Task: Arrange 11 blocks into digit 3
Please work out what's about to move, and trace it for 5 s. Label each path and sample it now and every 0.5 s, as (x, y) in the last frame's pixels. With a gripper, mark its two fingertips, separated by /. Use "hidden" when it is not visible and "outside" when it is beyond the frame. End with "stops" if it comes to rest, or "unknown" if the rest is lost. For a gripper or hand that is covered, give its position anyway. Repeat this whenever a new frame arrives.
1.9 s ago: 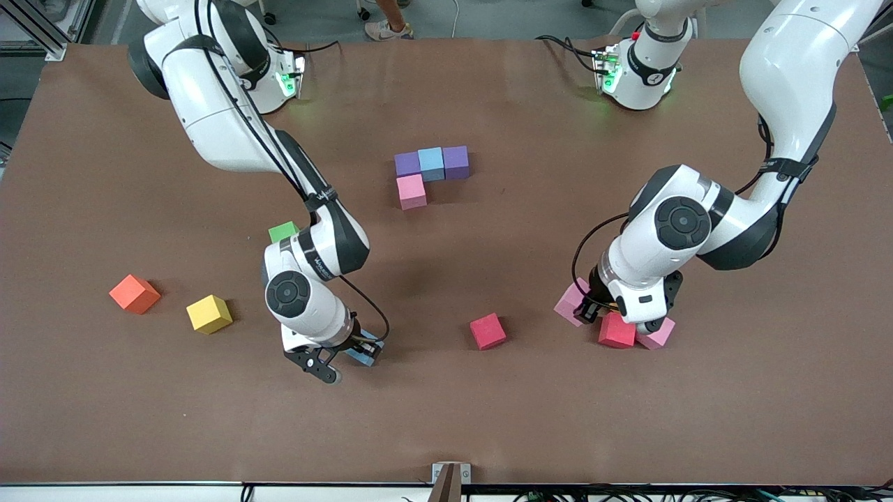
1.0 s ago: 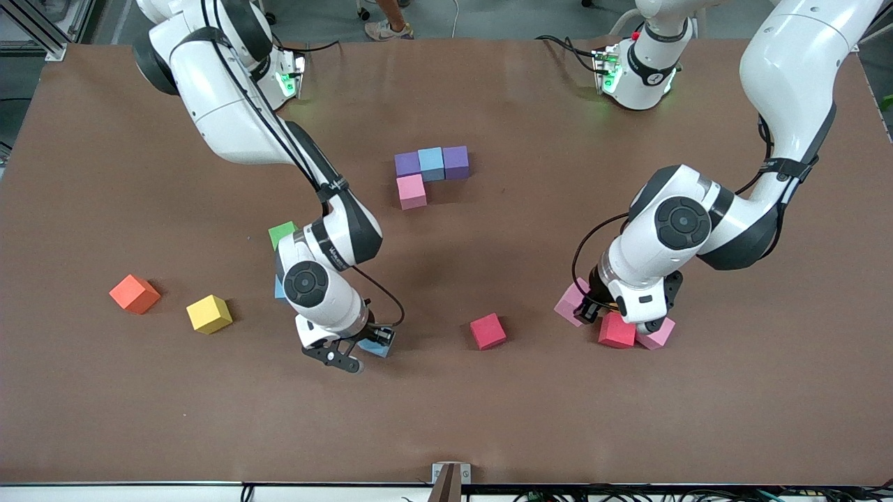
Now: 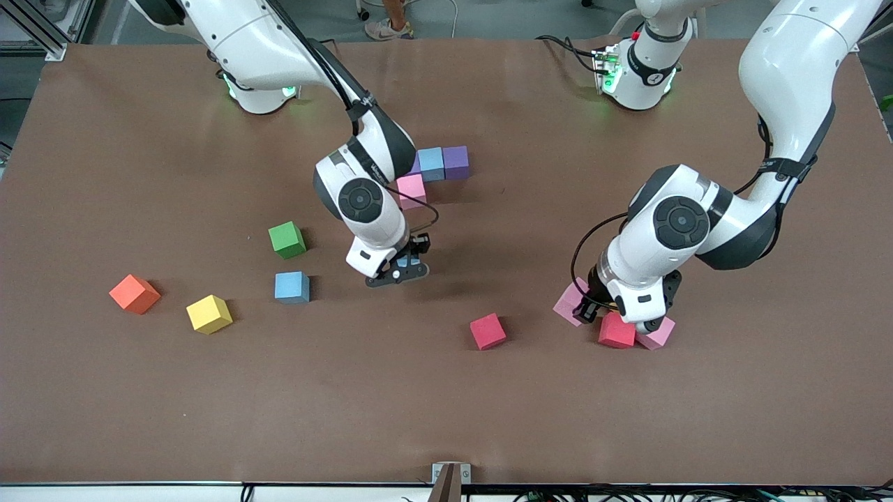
light blue block: (406, 259) (413, 240) (414, 233) (415, 230) (417, 224) (418, 222) (420, 219) (419, 216) stops
pink block: (572, 303) (561, 298) (553, 295) (551, 294) (551, 294) (551, 294) (551, 294) (551, 294) (551, 294) (548, 293) (503, 260)
robot's left gripper: (582, 306)/(584, 303) (572, 302)/(573, 299) (560, 298)/(561, 295) (561, 299)/(561, 295) (561, 299)/(561, 295) (561, 299)/(561, 295) (561, 299)/(561, 295) (561, 299)/(561, 295) (560, 299)/(561, 295) (556, 297)/(557, 293) (508, 260)/(508, 257)
robot's right gripper: (396, 260)/(415, 255) (404, 240)/(422, 233) (405, 236)/(421, 228) (406, 229)/(422, 221) (407, 224)/(424, 216) (407, 223)/(424, 216) (410, 218)/(426, 210) (409, 215)/(425, 208) (403, 216)/(427, 204) (403, 221)/(437, 209) (361, 249)/(401, 249)

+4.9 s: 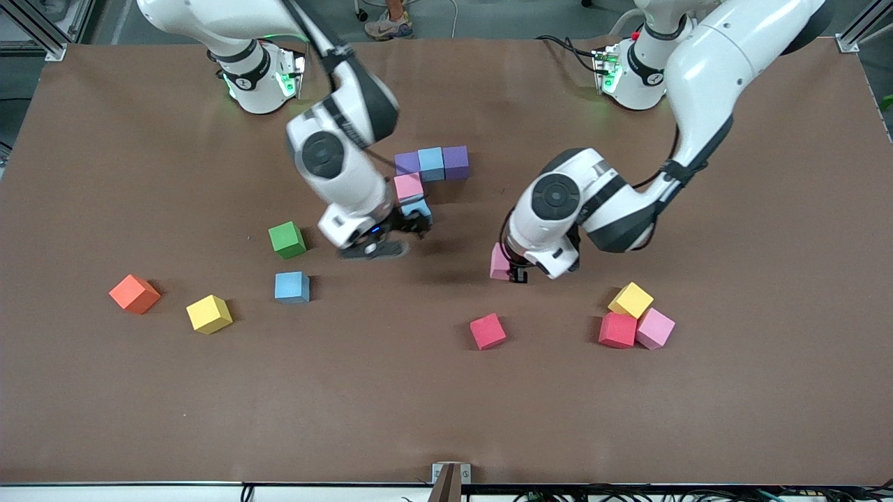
pink block: (505, 262) (490, 249) (463, 222) (454, 216) (445, 211) (440, 213) stops
robot's left gripper: (512, 264)/(512, 261) (496, 247)/(495, 244) (466, 220)/(466, 217) (460, 215)/(460, 212) (449, 210)/(449, 207) (444, 213)/(444, 210) (442, 216)/(442, 213) (442, 216)/(441, 213) (441, 217)/(440, 212) (447, 228)/(441, 195) (441, 219)/(437, 186)
robot's right gripper: (383, 238)/(422, 234) (263, 290)/(302, 296) (247, 296)/(287, 286) (254, 295)/(292, 284) (262, 293)/(298, 282) (266, 291)/(302, 281) (274, 291)/(309, 281) (275, 292)/(308, 282) (279, 291)/(306, 283) (282, 291)/(303, 285) (282, 304)/(304, 297)

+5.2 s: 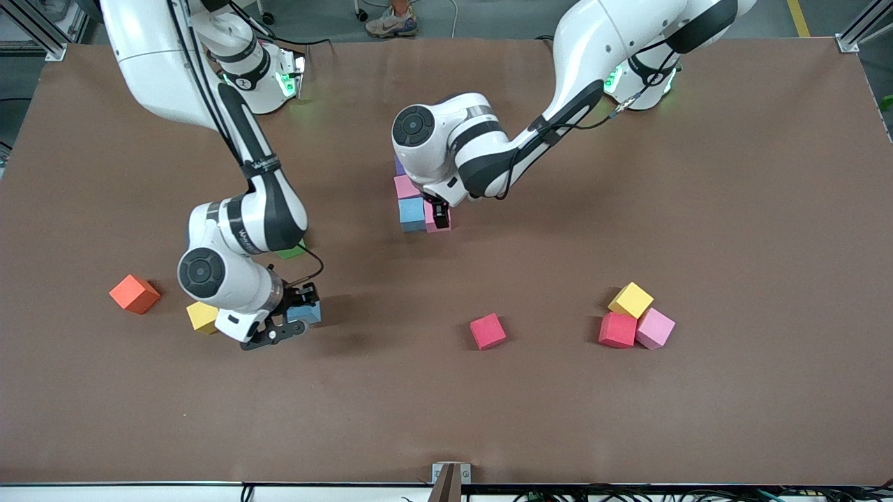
light blue block: (304, 308) (355, 296) (394, 277) (408, 265) (412, 259) (413, 258) (414, 255) (414, 255) stops
pink block: (656, 329) (656, 329) (656, 329) (656, 329) (656, 329) (656, 329) (661, 327) (664, 317) (585, 286) (514, 245) (481, 220)
robot's left gripper: (445, 221)/(442, 186) (507, 256)/(513, 218) (612, 286)/(638, 254) (671, 328)/(699, 304) (656, 338)/(677, 309) (647, 348)/(666, 318) (658, 342)/(665, 329) (689, 325)/(691, 318) (590, 290)/(590, 283) (523, 241)/(522, 236) (490, 223)/(490, 217)
robot's right gripper: (289, 310)/(312, 303) (340, 293)/(363, 288) (385, 271)/(407, 266) (400, 255)/(422, 250) (399, 255)/(421, 250) (400, 254)/(421, 250) (403, 252)/(424, 247) stops

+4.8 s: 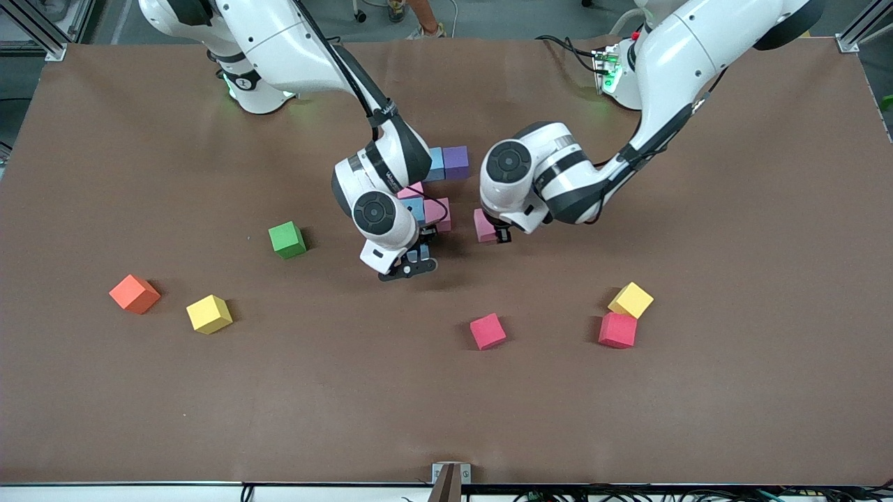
pink block: (487, 226) (467, 206) stops
robot's left gripper: (499, 227)/(498, 221) (476, 208)/(476, 203) (478, 208)/(478, 203) (479, 212)/(479, 207) (474, 214)/(474, 209) (473, 217)/(474, 212) (472, 216)/(472, 211) (472, 229)/(473, 197) (469, 225)/(470, 193) (468, 222)/(469, 189) (468, 213)/(470, 180)
robot's right gripper: (404, 246)/(425, 241) (404, 245)/(425, 240) (405, 242)/(426, 236) (405, 241)/(426, 235) (405, 241)/(426, 235) (405, 240)/(426, 235) (405, 240)/(426, 235) (405, 239)/(426, 234) (404, 236)/(426, 231) (400, 238)/(434, 231) (390, 262)/(426, 256)

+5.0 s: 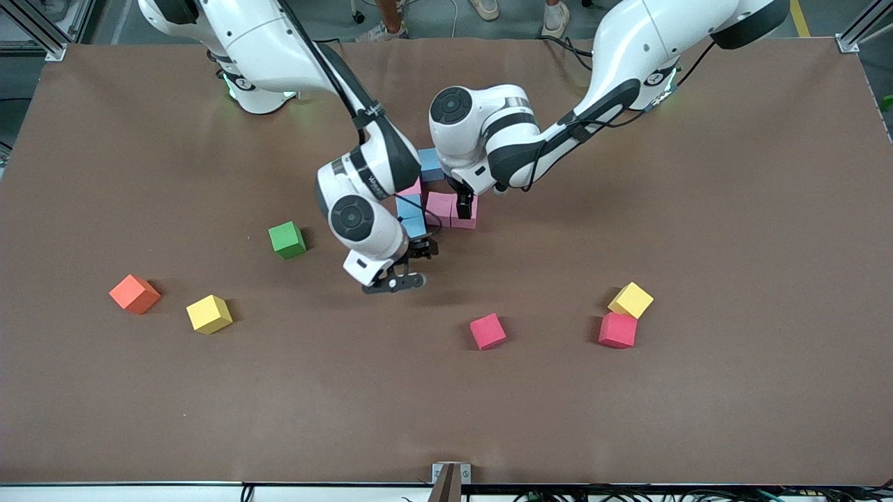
green block: (287, 240) (287, 240) (287, 240) (287, 240) (287, 240) (288, 241) (289, 243) (289, 243) (289, 243) (288, 245) (292, 262)
robot's left gripper: (468, 214)/(470, 180) (512, 231)/(512, 194) (592, 276)/(610, 242) (636, 289)/(675, 278) (630, 317)/(671, 315) (610, 329)/(649, 328) (601, 337)/(640, 336) (605, 343)/(643, 341) (607, 350)/(645, 348) (596, 345)/(635, 344) (597, 334)/(635, 334)
robot's right gripper: (391, 261)/(427, 255) (311, 295)/(350, 297) (242, 308)/(280, 311) (248, 269)/(286, 261) (272, 247)/(305, 233) (275, 245)/(307, 228) (264, 251)/(296, 233) (265, 250)/(296, 232) (268, 248)/(298, 231) (276, 247)/(295, 236) (274, 265)/(295, 255)

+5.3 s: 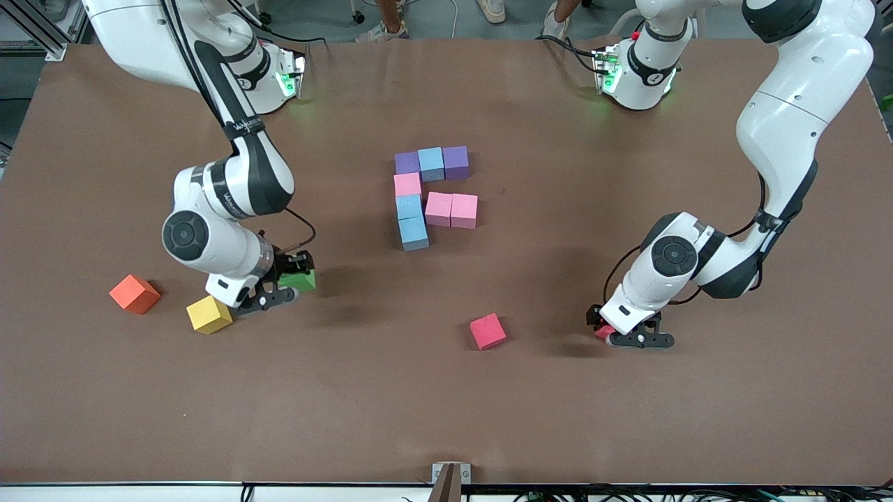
green block: (297, 280) (350, 286) (396, 290) (413, 282) (416, 277) (419, 273) (419, 272) (419, 270) stops
red block: (613, 328) (619, 342) (621, 352) (605, 346) (574, 340) (540, 334) (519, 323) (502, 310) (494, 302) stops
robot's left gripper: (598, 328)/(631, 329) (620, 347)/(628, 346) (623, 360)/(629, 356) (608, 355)/(612, 350) (583, 349)/(584, 342) (543, 340)/(541, 333) (530, 332)/(528, 325) (510, 313)/(508, 306) (499, 303)/(497, 296) stops
robot's right gripper: (285, 277)/(307, 271) (340, 297)/(362, 294) (386, 288)/(408, 288) (404, 275)/(425, 273) (403, 273)/(424, 270) (408, 270)/(429, 267) (407, 269)/(427, 265) (407, 269)/(427, 265) (408, 267)/(428, 263) stops

